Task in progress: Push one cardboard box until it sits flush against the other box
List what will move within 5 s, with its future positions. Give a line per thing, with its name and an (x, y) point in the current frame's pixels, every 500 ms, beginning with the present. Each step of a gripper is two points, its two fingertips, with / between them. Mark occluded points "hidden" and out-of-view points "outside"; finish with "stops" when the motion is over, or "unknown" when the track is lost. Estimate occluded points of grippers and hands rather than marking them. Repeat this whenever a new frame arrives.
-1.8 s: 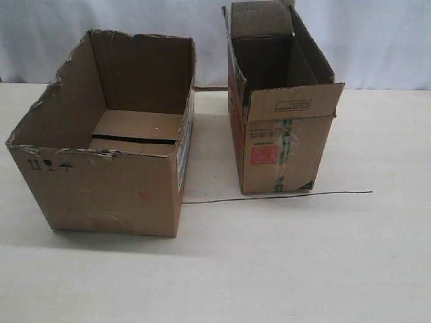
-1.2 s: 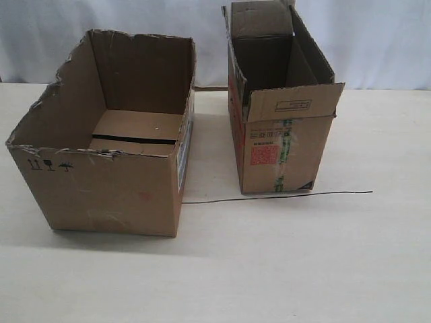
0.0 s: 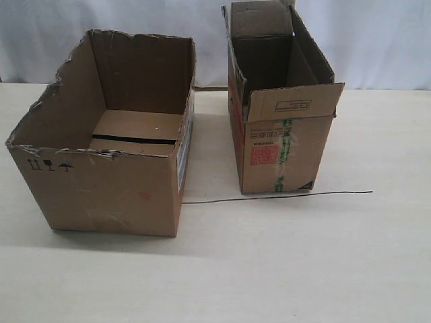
wide torn cardboard box: (110, 133) (110, 133) (110, 133) (110, 133) (110, 133) (110, 133) (111, 132) (116, 126) (122, 118) (123, 115) (123, 113)
black robot gripper: outside outside outside outside (53, 220)/(63, 251) (65, 204)/(82, 239) (84, 197)/(104, 231) (108, 184)/(129, 216) (119, 168)/(142, 200) (120, 162)/(143, 195) (114, 152)/(134, 185)

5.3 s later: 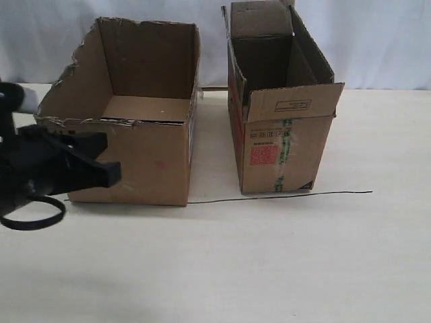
wide torn cardboard box: (123, 113) (123, 113) (123, 113) (123, 113) (123, 113) (135, 112) (159, 111) (170, 109) (175, 108) stops
narrow cardboard box with green tape: (279, 101) (279, 101) (279, 101) (279, 101) (279, 101) (279, 101) (280, 101) (284, 101) (289, 101) stops
black robot gripper: (105, 141)/(119, 172) outside outside (32, 124)/(32, 130) (51, 119)/(51, 126) (75, 115)/(75, 122) (96, 111)/(96, 117) (107, 99)/(107, 106) (101, 85)/(101, 92) (49, 49)/(49, 56) outside

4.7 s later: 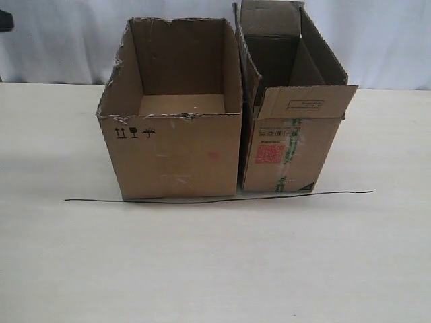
black robot gripper: (12, 18)/(12, 26) outside (21, 106)/(24, 118) (18, 130)/(21, 142) outside outside outside outside outside outside outside

